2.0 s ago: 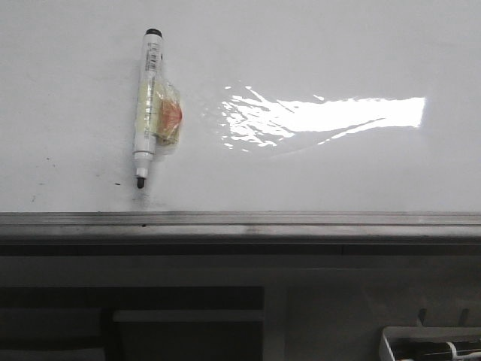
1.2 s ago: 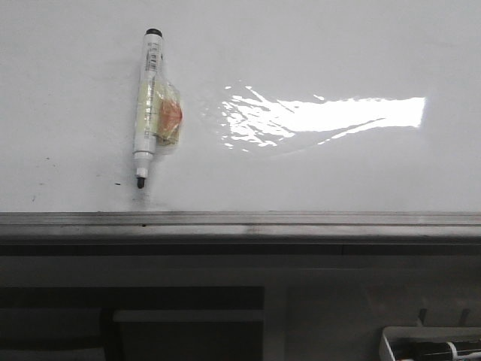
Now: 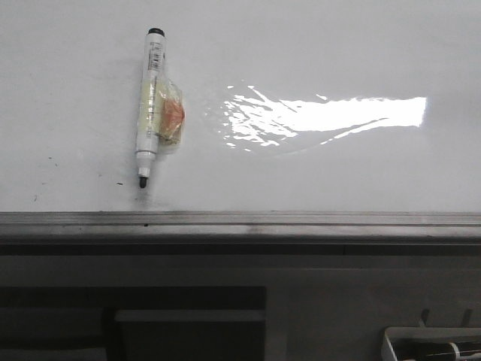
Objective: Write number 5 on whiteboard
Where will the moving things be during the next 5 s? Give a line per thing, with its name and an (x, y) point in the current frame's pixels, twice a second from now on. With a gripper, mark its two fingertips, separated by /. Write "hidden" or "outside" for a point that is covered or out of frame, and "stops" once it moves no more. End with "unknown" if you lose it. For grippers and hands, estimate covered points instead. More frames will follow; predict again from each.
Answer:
white marker with taped red magnet: (150, 109) (150, 109) (152, 108) (172, 101) (193, 94) (191, 103) (189, 111) (222, 68) (264, 11) (250, 0) (265, 10)
robot's left gripper: outside (96, 139)/(136, 125) (122, 169)/(146, 161) (147, 107)/(152, 110) (142, 159)/(142, 168) (145, 160)/(145, 169) (140, 175)/(139, 185) (118, 76)/(126, 115) outside outside outside
robot's right gripper: outside outside outside outside outside (198, 4)/(244, 4) (199, 46)/(212, 44) (204, 12)/(217, 12) outside outside outside

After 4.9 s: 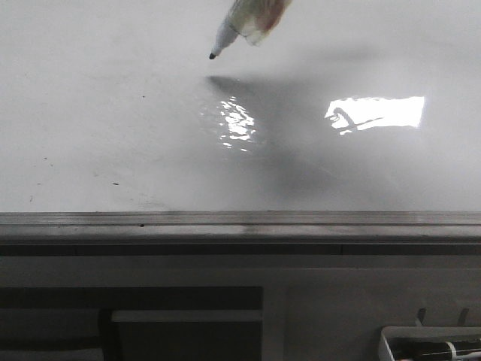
white marker with taped red magnet: (263, 0) (272, 52) (282, 85) (281, 127) (271, 78) (274, 61) (301, 59) (336, 36) (291, 23) (213, 53) (211, 54)
robot's left gripper: outside outside outside outside outside outside outside outside outside (152, 114)/(148, 144) (181, 147)/(185, 167)
robot's right gripper: outside (286, 19)/(295, 15) (289, 43)/(298, 39) (304, 76)/(311, 73) (267, 45)/(275, 41) (292, 14)/(301, 10) (314, 26)/(323, 23) (354, 10)/(363, 7) outside outside outside

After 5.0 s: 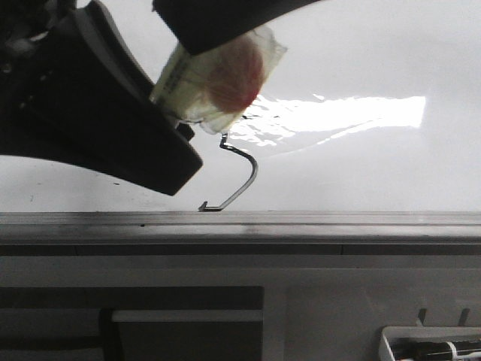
white marker with taped red magnet: (211, 54) (216, 41) (155, 58) (116, 61) (145, 93) (154, 108) (141, 116) stops
robot's left gripper: (181, 147)/(185, 167) (192, 149)/(193, 156) (148, 141)/(156, 139) (136, 155)/(145, 152) (151, 179)/(160, 175) (146, 184)/(174, 172) (144, 186)/(194, 165) (86, 64)/(138, 15) outside outside outside

